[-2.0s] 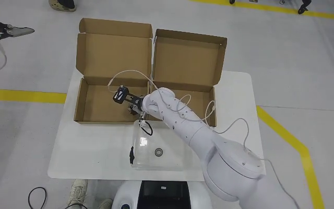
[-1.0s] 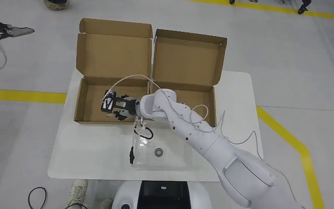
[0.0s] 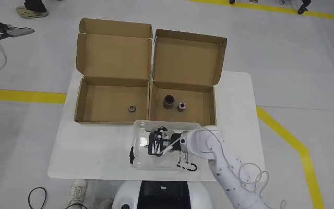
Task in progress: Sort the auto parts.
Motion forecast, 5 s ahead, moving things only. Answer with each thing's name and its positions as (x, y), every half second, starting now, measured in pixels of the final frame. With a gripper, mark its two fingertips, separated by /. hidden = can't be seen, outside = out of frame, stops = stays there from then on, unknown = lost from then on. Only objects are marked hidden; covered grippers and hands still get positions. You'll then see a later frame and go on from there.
metal ball bearing: hidden hidden hidden hidden hidden hidden hidden (140, 113) (133, 92) (128, 77) (126, 86)
robot's right gripper: (145, 150)/(147, 132) (156, 160)/(156, 145) (159, 162)/(159, 146) (159, 161)/(158, 145) (159, 160)/(158, 146) (156, 148)/(156, 144) (147, 139)/(148, 134) (136, 119)/(137, 114) (131, 99)/(133, 93) (125, 84)/(127, 77) (123, 95)/(125, 89)

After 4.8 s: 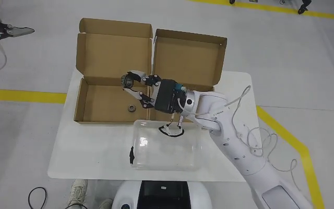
metal ball bearing: (127, 81) (125, 92) hidden hidden hidden hidden hidden hidden hidden hidden (135, 104)
robot's right gripper: (124, 90)/(126, 83) (122, 99)/(124, 94) (123, 106)/(124, 102) (125, 111)/(126, 107) (128, 109)/(130, 106) (130, 109)/(132, 105) (127, 109)/(131, 100) (117, 106)/(122, 95) (120, 108)/(124, 94) (158, 110)/(166, 96) (185, 115)/(203, 97)

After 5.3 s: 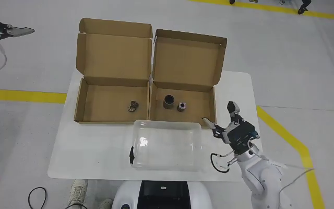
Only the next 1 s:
robot's right gripper: (201, 121)/(228, 102) (216, 129)/(253, 112) (215, 128)/(252, 112)

